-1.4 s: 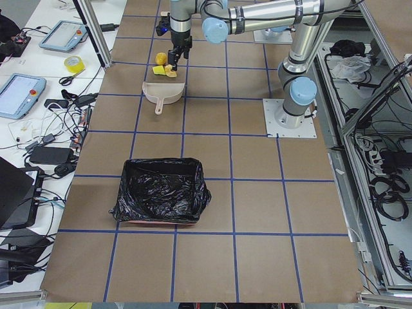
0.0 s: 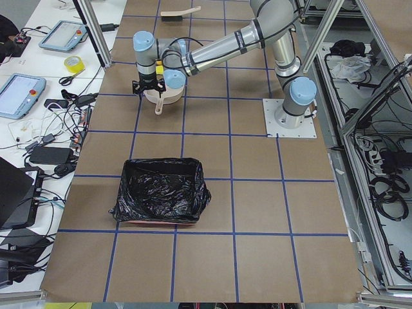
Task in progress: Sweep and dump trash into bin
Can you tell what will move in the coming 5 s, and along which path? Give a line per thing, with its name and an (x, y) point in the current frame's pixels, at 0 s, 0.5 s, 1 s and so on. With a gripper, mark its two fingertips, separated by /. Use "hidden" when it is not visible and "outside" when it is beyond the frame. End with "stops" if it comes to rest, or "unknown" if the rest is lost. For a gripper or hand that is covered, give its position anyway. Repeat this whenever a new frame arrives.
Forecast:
hand brush with black bristles: (177, 14) (177, 14) (177, 14) (177, 14) (177, 14) (177, 14) (176, 14) (171, 18) (169, 27) (170, 38) (173, 49)
robot's left gripper: (142, 99)/(159, 97) (144, 102)/(161, 101) (148, 104)/(165, 102) (154, 104)/(171, 101) (153, 105)/(170, 103) (153, 106)/(169, 105) (157, 109)/(169, 109) (159, 110)/(165, 110) (161, 109)/(163, 109) (161, 109)/(164, 109) (157, 108)/(168, 108)
robot's right gripper: (193, 0)/outside (193, 10)/(190, 3) (192, 14)/(190, 7) (192, 15)/(190, 9) (192, 14)/(190, 9) (192, 14)/(191, 12) (191, 13)/(190, 11) (186, 18)/(185, 16) (183, 29)/(183, 26) (185, 40)/(186, 37) (187, 51)/(188, 49)

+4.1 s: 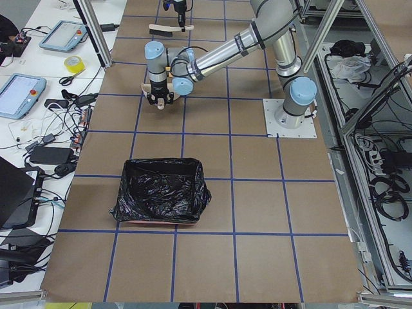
hand brush with black bristles: (168, 30) (171, 41) (172, 51) (171, 58) (171, 64) (172, 70) (174, 74) (175, 71) (175, 64) (172, 52) (165, 55)
croissant: (171, 70) (171, 70) (170, 72) (169, 77) (168, 82) (168, 86) stops
robot's right gripper: (183, 32)/(184, 30) (187, 44)/(187, 41) (187, 54)/(188, 51) (189, 62)/(189, 59) (186, 71)/(188, 69) (188, 79)/(189, 77) (191, 85)/(192, 83) (193, 85)/(194, 83) (189, 76)/(190, 74) (185, 62)/(186, 60) (181, 61)/(181, 58)

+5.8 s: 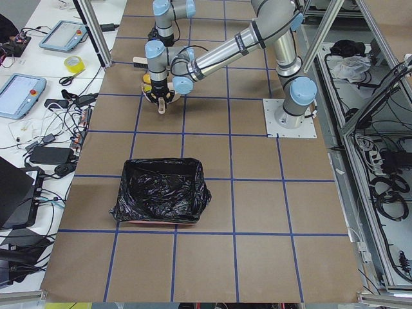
beige dustpan: (162, 94) (162, 94) (162, 94) (162, 93) (162, 93) (162, 92) (160, 93) (156, 102) (154, 117) (159, 148) (165, 178)
hand brush with black bristles: (152, 62) (153, 67) (155, 71) (156, 62) (157, 53) (159, 42) (160, 26) (165, 16) (169, 9) (171, 10) (174, 12)
croissant: (167, 89) (167, 89) (167, 89) (167, 89) (167, 89) (167, 88) (165, 89) (163, 100) (164, 116) (170, 147) (176, 178)
robot's left gripper: (159, 108)/(166, 108) (159, 108)/(166, 108) (159, 108)/(166, 108) (160, 108)/(166, 108) (160, 108)/(166, 108) (159, 107)/(166, 107) (156, 107)/(162, 107) (150, 111)/(157, 110) (152, 142)/(160, 141) (162, 182)/(171, 182) (163, 215)/(173, 215)
robot's right gripper: (171, 65)/(172, 63) (171, 68)/(171, 65) (174, 73)/(174, 70) (180, 78)/(180, 75) (178, 66)/(178, 63) (175, 43)/(175, 40) (177, 20)/(178, 18) (180, 7)/(180, 6) (184, 12)/(184, 10) (188, 16)/(188, 14) (190, 15)/(190, 13)

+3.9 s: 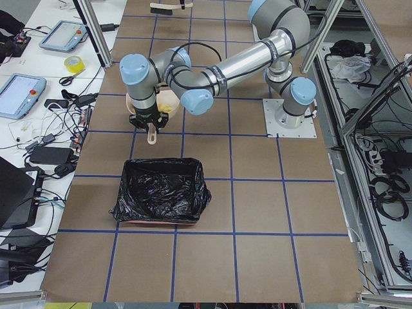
beige dustpan: (153, 109) (158, 140) (163, 170) (168, 200) (161, 199) (160, 197) (160, 194) (159, 192) (158, 191) (158, 189) (156, 186)
hand brush with black bristles: (168, 8) (171, 10) (174, 12) (176, 13) stops
round golden bread roll: hidden hidden hidden (151, 203) hidden hidden (141, 182) (143, 180) (144, 178) (146, 176) hidden
yellow sponge piece: hidden hidden hidden hidden (154, 200) (152, 196) (150, 191) (150, 187) (151, 184) (152, 181) hidden
croissant: (162, 108) (168, 139) (174, 170) (180, 202) (172, 197) (170, 190) (169, 183) (168, 181) (166, 180) (164, 179) hidden
robot's left gripper: (149, 131)/(157, 130) (160, 174)/(169, 174) (163, 207)/(173, 207) (161, 233)/(172, 233) (150, 228)/(161, 228) (146, 220)/(157, 219) (150, 212)/(161, 212) (152, 206)/(162, 206) (152, 205)/(162, 205) (149, 201)/(160, 201) (149, 197)/(159, 197)
robot's right gripper: (183, 10)/(183, 8) (188, 15)/(188, 14) (190, 15)/(190, 13) (191, 15)/(191, 13) (192, 14)/(192, 12) (192, 15)/(192, 13) (192, 14)/(192, 8) (193, 1)/outside outside outside outside

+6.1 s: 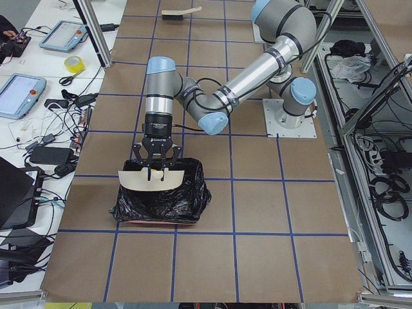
beige dustpan: (151, 180) (154, 177) (154, 165) (154, 146) (153, 127) (150, 96) (156, 92) (162, 89) stops
robot's left gripper: (150, 182)/(161, 182) (152, 179)/(163, 179) (145, 177)/(156, 178) (142, 167)/(151, 169) (147, 146)/(155, 146) (151, 114)/(158, 113) (152, 100)/(159, 99) (149, 102)/(155, 102) (149, 100)/(155, 101) (152, 101)/(158, 102) (152, 104)/(157, 105)

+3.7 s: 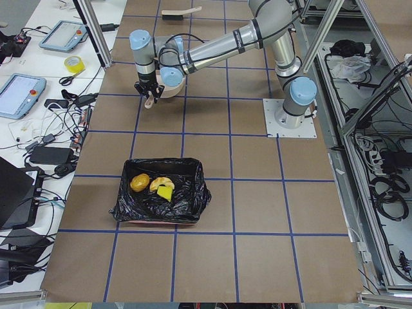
robot's left gripper: (149, 102)/(156, 103) (150, 100)/(156, 101) (152, 102)/(158, 103) (151, 105)/(157, 106) (150, 107)/(156, 108) (150, 108)/(160, 109) (146, 97)/(162, 97) (156, 82)/(172, 75) (174, 68)/(186, 56) (193, 53)/(199, 40) (201, 42)/(205, 30)

